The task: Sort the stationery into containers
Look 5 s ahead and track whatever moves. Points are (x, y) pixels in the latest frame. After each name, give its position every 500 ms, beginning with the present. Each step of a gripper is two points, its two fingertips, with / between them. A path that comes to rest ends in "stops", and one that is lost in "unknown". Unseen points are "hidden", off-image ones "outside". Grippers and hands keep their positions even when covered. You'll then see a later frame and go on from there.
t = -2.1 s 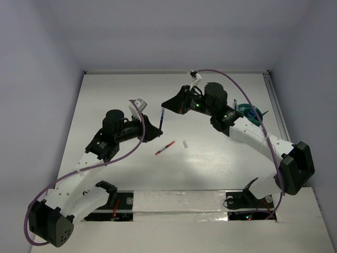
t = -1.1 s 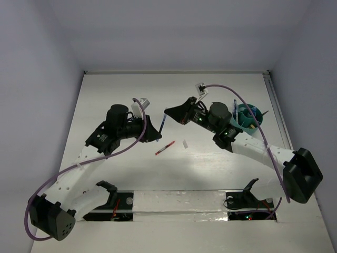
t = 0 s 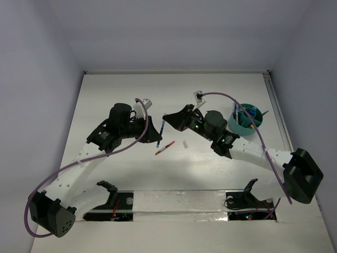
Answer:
blue pen: (161, 134) (164, 133) (165, 128) (163, 114) (164, 112) (166, 116) (179, 111) (202, 99) hidden hidden hidden
clear cap of blue pen: (164, 118) (163, 116) (164, 112) (159, 99) (160, 97) (164, 100) (179, 95) (206, 85) hidden hidden hidden
robot's left gripper: (160, 135)/(161, 136) (165, 133)/(166, 133) (166, 131)/(167, 131) (163, 111)/(164, 111) (166, 117)/(167, 117) (168, 119)/(169, 120) (168, 119)/(169, 120) (155, 123)/(166, 135) (142, 126)/(157, 137) stops
robot's right gripper: (162, 119)/(163, 119) (161, 118)/(162, 118) (164, 116)/(165, 116) (165, 141)/(170, 140) (171, 113)/(177, 109) (163, 112)/(166, 109) (164, 110)/(164, 110) (203, 91)/(204, 91) (241, 100)/(242, 101) (239, 104)/(240, 104) (236, 110)/(242, 111)

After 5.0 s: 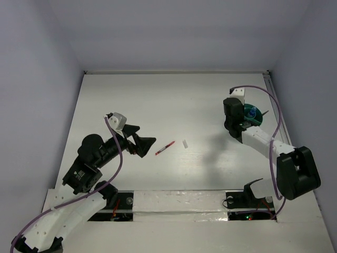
red pen: (165, 148) (165, 148) (165, 148) (164, 147) (163, 145) (166, 143) (167, 138) (167, 119) (164, 116) stops
robot's left gripper: (140, 127)/(156, 138) (140, 127)/(155, 137) (130, 123)/(148, 130) (130, 123)/(148, 130) (131, 124)/(149, 131) (127, 123)/(146, 128) (125, 123)/(143, 126) (150, 125)/(158, 127) (164, 119)/(168, 120) stops
robot's right gripper: (236, 110)/(241, 110) (230, 109)/(240, 111) (169, 141)/(178, 140) (163, 148)/(174, 147) (162, 142)/(167, 142) (164, 140)/(167, 139) (167, 138)/(167, 138) (168, 113)/(168, 113) (162, 111)/(162, 111) (161, 111)/(161, 111) (164, 110)/(164, 110)

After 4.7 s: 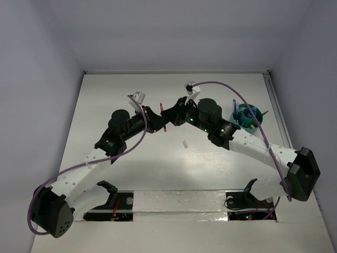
red pen: (163, 117) (165, 115) (167, 114) (166, 115) (161, 113) (152, 109) (148, 110) stops
robot's left gripper: (167, 118)/(168, 119) (166, 118)/(169, 119) (168, 120)/(169, 120) (168, 121)/(169, 121) (163, 118)/(164, 118) (154, 115)/(155, 115) (150, 116)/(151, 116) (150, 116)/(151, 116) stops
robot's right gripper: (162, 111)/(162, 111) (164, 110)/(164, 110) (166, 108)/(166, 108) (164, 110)/(164, 110) (167, 113)/(171, 112) (183, 126)/(183, 126) (181, 142)/(188, 140) (184, 143)/(186, 142) (182, 142)/(185, 141) (174, 140)/(182, 137) (173, 150)/(181, 147)

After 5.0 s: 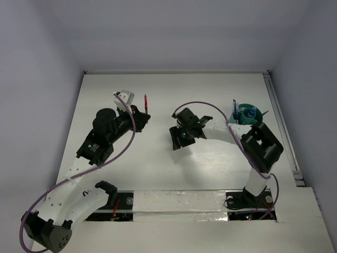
red pen: (146, 109) (145, 108) (145, 108) (145, 108) (147, 109) (151, 110) (155, 111) (159, 113) stops
clear cap of red pen: (185, 144) (185, 144) (184, 139) (183, 136) (183, 135) (183, 135) (179, 121) (169, 92) (162, 92) (161, 93) (159, 94)
robot's left gripper: (148, 115)/(149, 115) (147, 114)/(148, 114) (147, 114)/(148, 114) (147, 114)/(148, 115) (147, 114)/(148, 115) (149, 115)/(150, 115) (158, 118)/(159, 119) (160, 119)/(161, 120) stops
robot's right gripper: (173, 149)/(182, 146) (176, 147)/(186, 144) (178, 138)/(187, 136) (182, 134)/(187, 133) (184, 132)/(186, 131) (184, 132)/(184, 132) (176, 112)/(176, 112) (169, 84)/(169, 84) (162, 85)/(162, 85) stops

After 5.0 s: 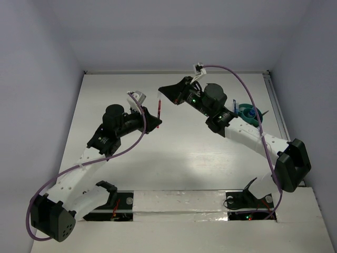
red pen: (159, 114) (158, 113) (159, 115) (161, 122) (163, 128) (165, 131) (163, 120) (165, 118) (167, 119) (201, 100) hidden
clear cap of red pen: (159, 94) (159, 95) (160, 99) (163, 106) (166, 112) (169, 115) (164, 103) (165, 100) (167, 101) (207, 86) hidden
robot's left gripper: (160, 120)/(161, 120) (160, 119)/(160, 120) (159, 120)/(160, 120) (162, 126)/(162, 127) (163, 134)/(163, 134) (165, 135)/(166, 136) (162, 114)/(162, 115) (167, 124)/(168, 125) (168, 125)/(168, 126) (155, 122)/(167, 133) (139, 126)/(154, 138)
robot's right gripper: (160, 87)/(161, 87) (159, 89)/(160, 89) (159, 95)/(159, 95) (162, 104)/(163, 104) (165, 114)/(165, 114) (169, 117)/(169, 117) (170, 141)/(176, 137) (160, 115)/(167, 107) (161, 112)/(161, 112) (199, 91)/(199, 90) (241, 100)/(242, 100)

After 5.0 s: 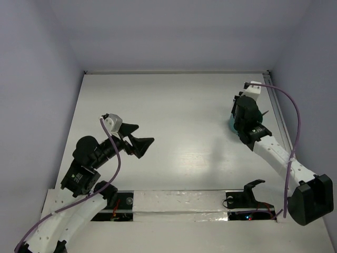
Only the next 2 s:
robot's left gripper: (139, 126)/(154, 138) (134, 125)/(150, 136) (134, 124)/(150, 136) (133, 124)/(149, 134) (123, 115)/(142, 123)
robot's right gripper: (242, 100)/(243, 100) (240, 100)/(241, 100) (237, 108)/(250, 110) (236, 102)/(255, 108) (250, 111)/(268, 108)

